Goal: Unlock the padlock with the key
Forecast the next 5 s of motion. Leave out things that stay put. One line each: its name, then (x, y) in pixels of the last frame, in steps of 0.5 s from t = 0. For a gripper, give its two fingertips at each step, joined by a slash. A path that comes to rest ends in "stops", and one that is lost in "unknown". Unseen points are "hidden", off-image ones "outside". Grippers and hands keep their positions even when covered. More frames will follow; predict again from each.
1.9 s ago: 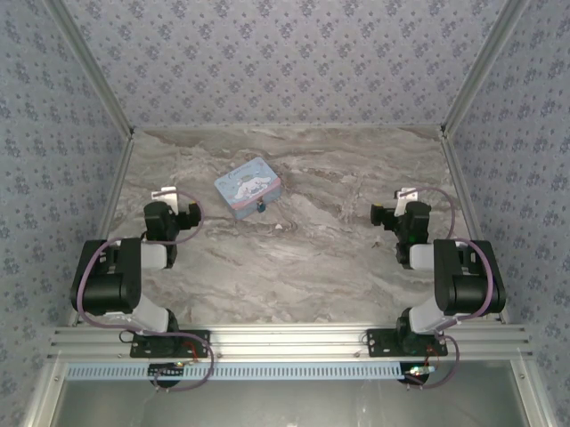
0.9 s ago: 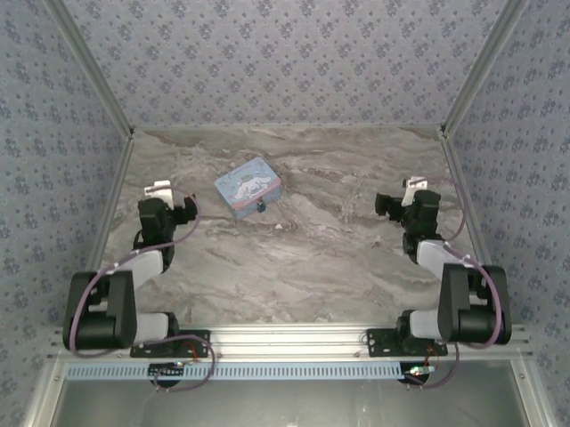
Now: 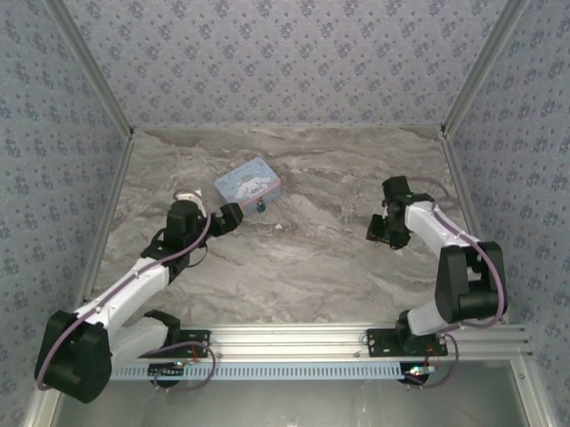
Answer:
small metal key: (376, 244) (376, 244) (376, 244) (376, 244) hidden (327, 210) (313, 209) (310, 208) (307, 206) (302, 205) (299, 206)
robot's left gripper: (214, 217)/(238, 208) (214, 218)/(238, 208) (214, 216)/(238, 206) (214, 216)/(238, 206) (238, 204)/(259, 200) (292, 201)/(305, 206) (306, 204)/(314, 207) (307, 201)/(311, 203) (306, 200)/(306, 200) (295, 197)/(295, 197) (300, 202)/(300, 202)
robot's right gripper: (373, 239)/(384, 242) (375, 241)/(382, 243) (373, 243)/(380, 244) (378, 244)/(379, 244) (354, 225)/(354, 226) (325, 212)/(325, 212) (310, 212)/(311, 212) (308, 209)/(309, 209) (309, 208)/(309, 208) (313, 208)/(323, 213) (308, 213)/(313, 209)

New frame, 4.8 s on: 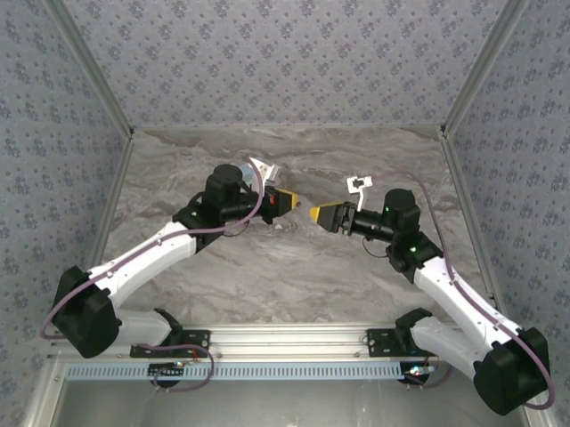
small metal key: (297, 204) (302, 210) (301, 210) (301, 210) (300, 210) (303, 212) (317, 220) (335, 233) (344, 243) (349, 248) (351, 249)
robot's left gripper: (297, 198)/(297, 198) (301, 203)/(301, 203) (301, 204)/(301, 204) (301, 205)/(301, 205) (301, 204)/(301, 204) (299, 200)/(301, 203) (260, 178)/(285, 184) (236, 170)/(266, 170) (242, 163)/(271, 163) (249, 165)/(277, 166) (253, 168)/(280, 169)
robot's right gripper: (311, 211)/(319, 209) (306, 214)/(310, 211) (304, 215)/(307, 213) (302, 213)/(304, 211) (302, 212)/(303, 211) (303, 212)/(303, 212) (319, 222)/(319, 222) (337, 237)/(337, 237) (349, 248)/(349, 248) (350, 250)/(351, 250) (352, 252)/(352, 252)

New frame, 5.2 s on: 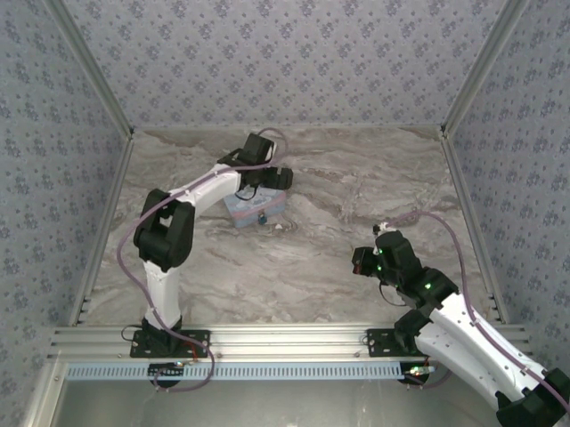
light blue tin box: (254, 200) (268, 209) (281, 218) (283, 218) (285, 217) stops
small blue padlock: (263, 219) (268, 230) (273, 240) (274, 240) (275, 240) (276, 239) (276, 239) (276, 239) hidden hidden hidden
small metal key: (353, 249) (355, 251) (358, 254) (351, 249) (343, 244) (337, 239) (317, 228) (298, 217) stops
robot's left gripper: (259, 176)/(286, 180) (279, 197)/(306, 205) (301, 203)/(327, 213) (307, 201)/(332, 210) (276, 176)/(302, 184) (233, 208)/(254, 206) (244, 221)/(261, 219) (260, 237)/(275, 235) (266, 238)/(280, 239) (271, 237)/(281, 238) (278, 238)/(287, 239)
robot's right gripper: (355, 253)/(355, 253) (360, 256)/(360, 256) (361, 259)/(361, 259) (361, 260)/(362, 260) (357, 257)/(358, 258) (333, 240)/(333, 240) (305, 222)/(305, 222) stops

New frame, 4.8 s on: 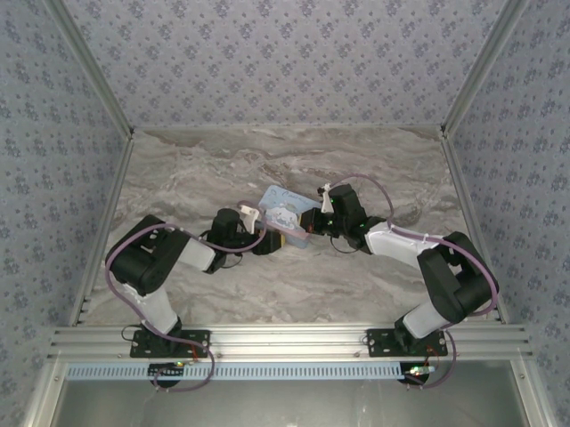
light blue tin box: (288, 216) (289, 215) (290, 215) (292, 213) (296, 213) (299, 212) stops
small metal key: (298, 218) (299, 218) (299, 218) (299, 218) (307, 231) (314, 243) (314, 245) (312, 243) (309, 241) stops
robot's left gripper: (275, 237)/(284, 239) (279, 238)/(288, 238) (281, 237)/(289, 236) (284, 238)/(291, 236) (285, 238)/(290, 236) (290, 236)/(294, 234) (296, 235)/(300, 232) stops
robot's right gripper: (301, 221)/(301, 221) (301, 221)/(301, 222) (301, 221)/(301, 221) (301, 221)/(301, 221) (301, 222)/(302, 222) (313, 240)/(313, 240) (313, 249)/(314, 249) (313, 246)/(314, 246) (308, 245)/(308, 245) stops

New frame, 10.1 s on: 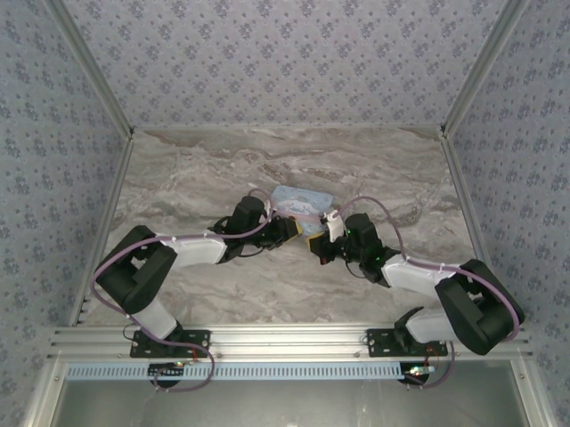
light blue tin box: (301, 211) (301, 211) (301, 210) (298, 207) (298, 203) (303, 203) (304, 204) stops
robot's right gripper: (307, 240)/(307, 240) (308, 237)/(308, 237) (308, 237)/(308, 237) (304, 231)/(305, 231) (303, 225)/(303, 225) (306, 235)/(307, 235) (305, 238)/(305, 238) (306, 236)/(306, 236) stops

